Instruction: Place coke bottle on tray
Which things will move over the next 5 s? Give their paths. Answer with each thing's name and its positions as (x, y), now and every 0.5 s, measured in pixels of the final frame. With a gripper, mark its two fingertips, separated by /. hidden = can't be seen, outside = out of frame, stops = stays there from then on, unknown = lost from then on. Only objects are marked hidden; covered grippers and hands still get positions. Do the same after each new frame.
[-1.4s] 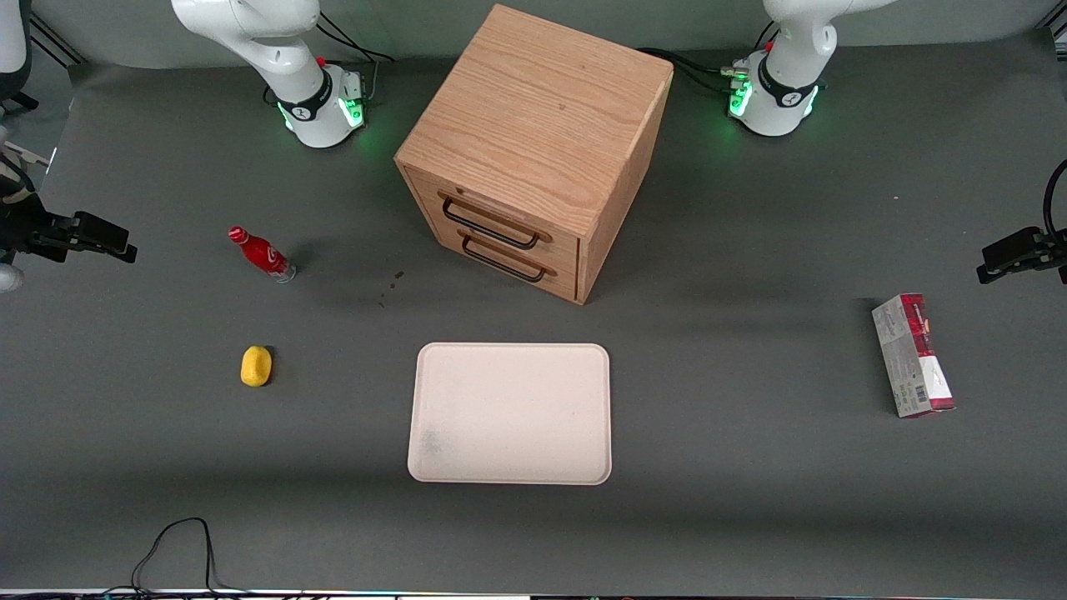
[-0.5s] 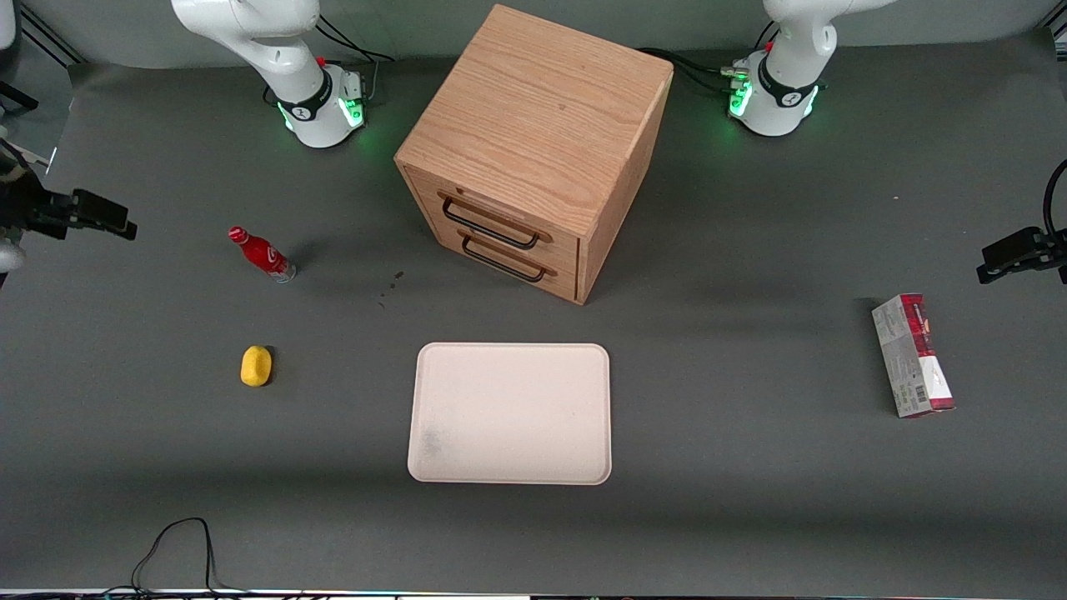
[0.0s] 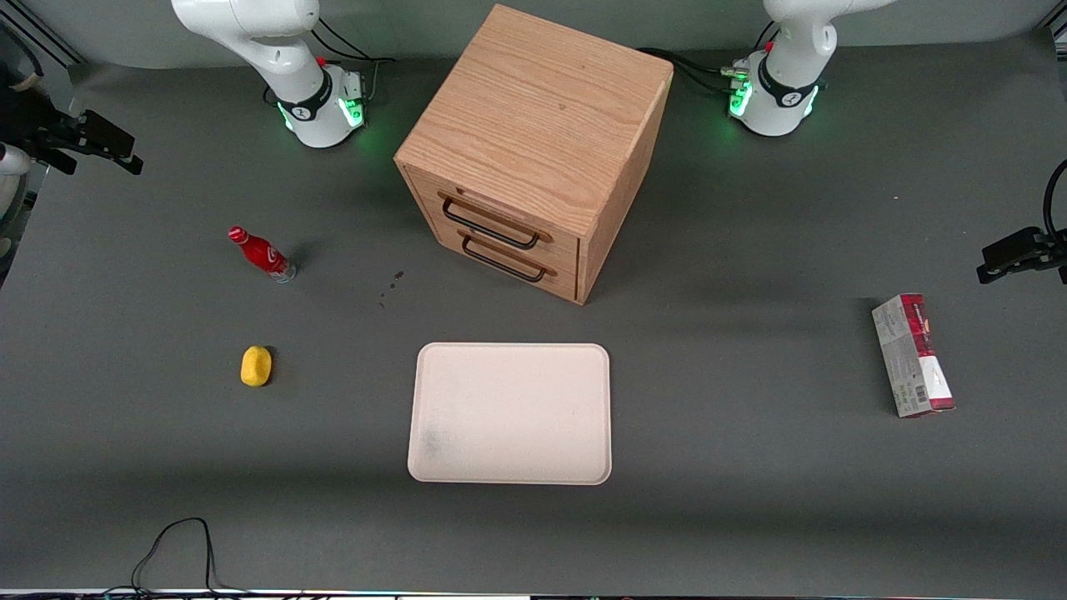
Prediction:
red coke bottle: (263, 255) (263, 255) (263, 255) (263, 255) (263, 255) (263, 255) (263, 255) (263, 255) (266, 255) (255, 255) (196, 235)
gripper: (80, 170)/(140, 170) (122, 174)/(175, 171) (169, 204)/(218, 199) (208, 236)/(254, 232) (223, 240)/(266, 237) (224, 241)/(267, 239) (222, 243)/(265, 241) (224, 240)/(265, 237) (240, 241)/(254, 240) (234, 241)/(248, 240) (154, 220)/(172, 219)

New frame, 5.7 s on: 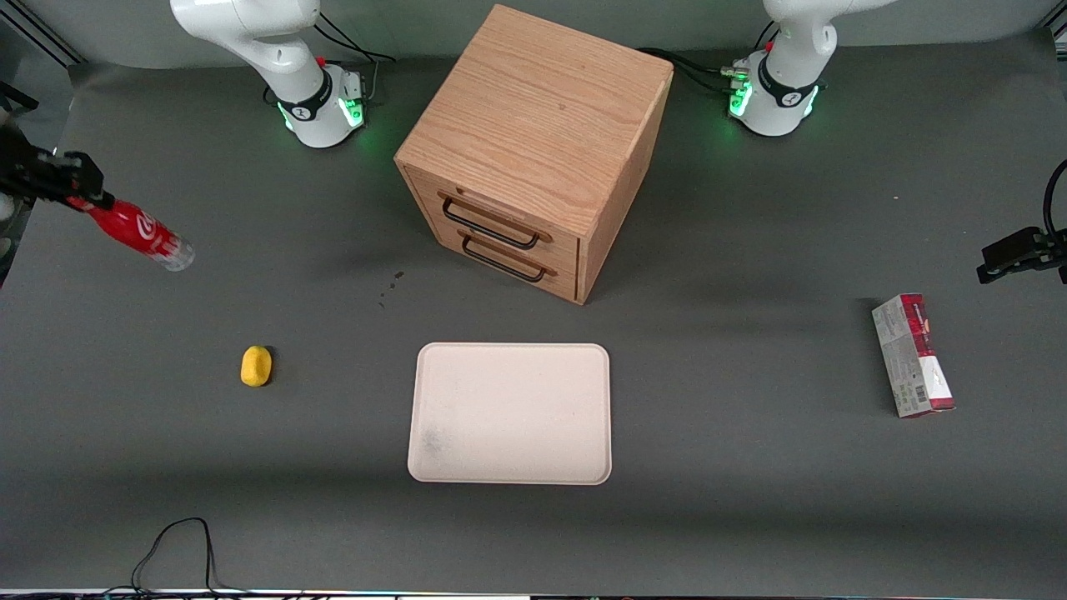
red coke bottle: (135, 228) (234, 342) (324, 376) (395, 384) (421, 406) (433, 425) stops
gripper: (89, 206)/(111, 204) (194, 329)/(216, 323) (317, 369)/(337, 362) (372, 368)/(392, 360) (401, 405)/(418, 397) (414, 420)/(430, 414) (402, 427)/(438, 412) (339, 374)/(397, 352) (232, 289)/(299, 272) (141, 257)/(203, 253) (103, 249)/(163, 246)

